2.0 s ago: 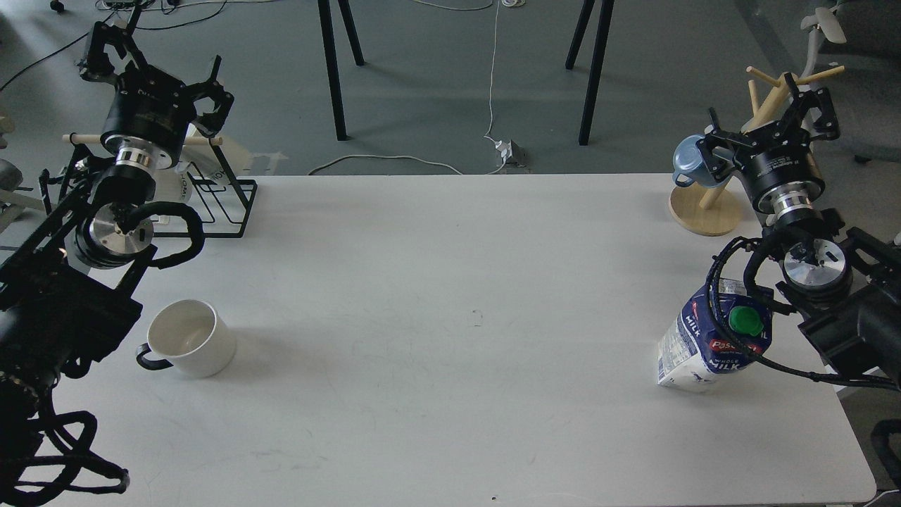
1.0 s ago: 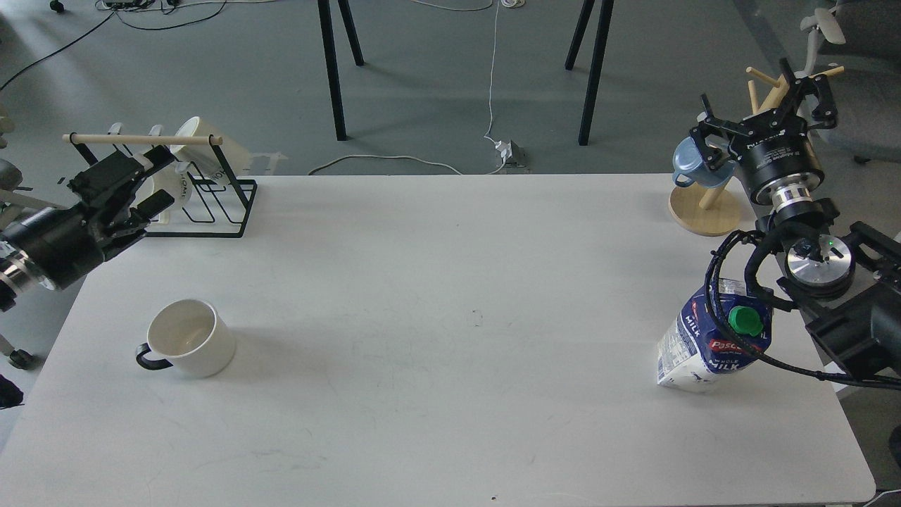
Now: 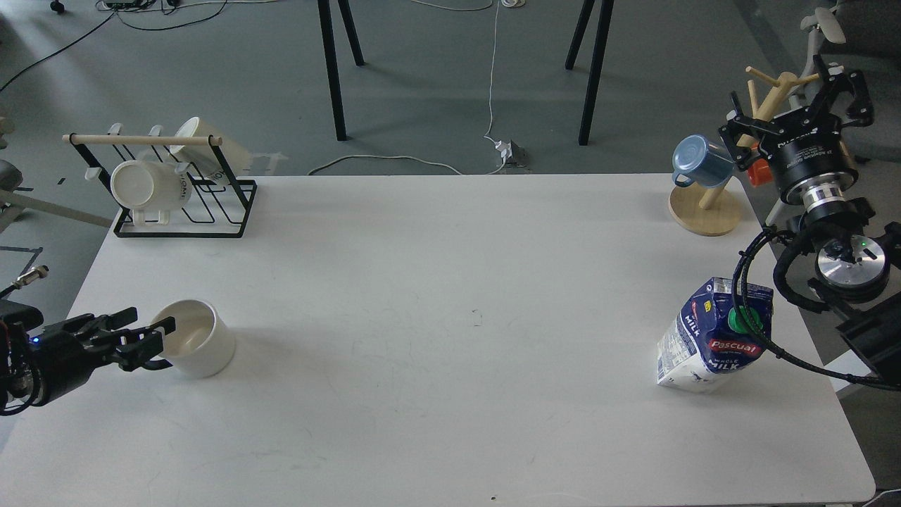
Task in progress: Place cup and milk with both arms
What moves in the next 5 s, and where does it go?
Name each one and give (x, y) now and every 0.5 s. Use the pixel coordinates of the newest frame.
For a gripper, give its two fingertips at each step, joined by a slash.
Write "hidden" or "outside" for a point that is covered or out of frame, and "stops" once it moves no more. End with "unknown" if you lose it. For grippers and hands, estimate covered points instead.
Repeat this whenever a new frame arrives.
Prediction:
white mug with black handle: (189, 338) (197, 339) (210, 324) (383, 283) (461, 340) (480, 346) stops
robot's left gripper: (167, 325)/(134, 319) (188, 331)/(178, 327) (182, 312)/(182, 312) (364, 246)/(363, 245) (460, 320)/(458, 318) (479, 328)/(462, 309) (460, 155)/(426, 156) outside/(245, 32) outside/(195, 38) outside/(187, 38) outside/(185, 40)
robot's right gripper: (803, 74)/(729, 106) (803, 74)/(729, 106) (803, 76)/(729, 109) (830, 74)/(754, 107) (841, 73)/(762, 106) (836, 73)/(758, 106) (897, 45)/(809, 81) (858, 179)/(782, 211) (849, 351)/(780, 373) (743, 395)/(684, 422) (723, 396)/(663, 424)

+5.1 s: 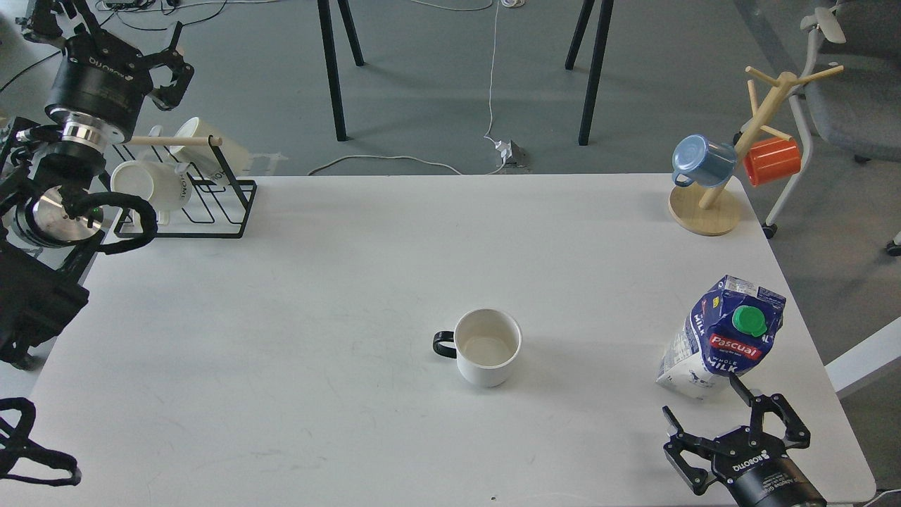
blue and white milk carton: (719, 338) (720, 339) (719, 337) (715, 335) (727, 332) (725, 323) (671, 300) (579, 299) (567, 314) (558, 325) (558, 330)
robot's left gripper: outside/(185, 41) outside/(177, 42) (103, 1)/(177, 52) (104, 2)/(178, 54) (104, 8)/(178, 59) (102, 13)/(174, 64) (103, 19)/(175, 69) (104, 29)/(174, 79) (102, 37)/(171, 85) stops
robot's right gripper: (723, 390)/(662, 417) (753, 397)/(689, 421) (748, 383)/(682, 404) (739, 349)/(672, 363) (787, 332)/(717, 340) (765, 323)/(724, 328) (688, 295)/(649, 303) (605, 301)/(566, 313) (593, 317)/(542, 333) (592, 320)/(531, 340) (577, 345)/(516, 370)

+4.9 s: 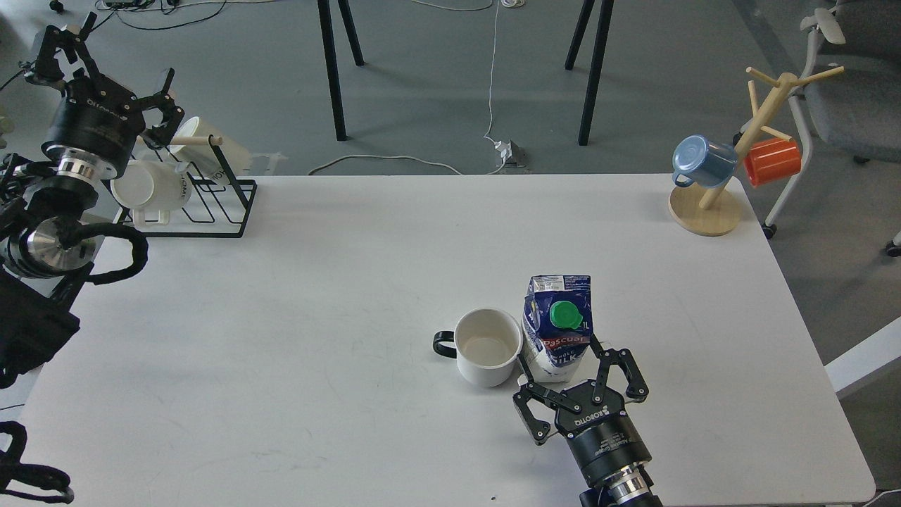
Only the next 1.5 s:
robot's left gripper: (108, 38)/(177, 86) (97, 32)/(168, 81) (102, 30)/(174, 78) (143, 49)/(207, 97)
robot's right gripper: (575, 340)/(515, 364) (687, 360)/(623, 391) (885, 128)/(783, 165) (849, 6)/(756, 44)

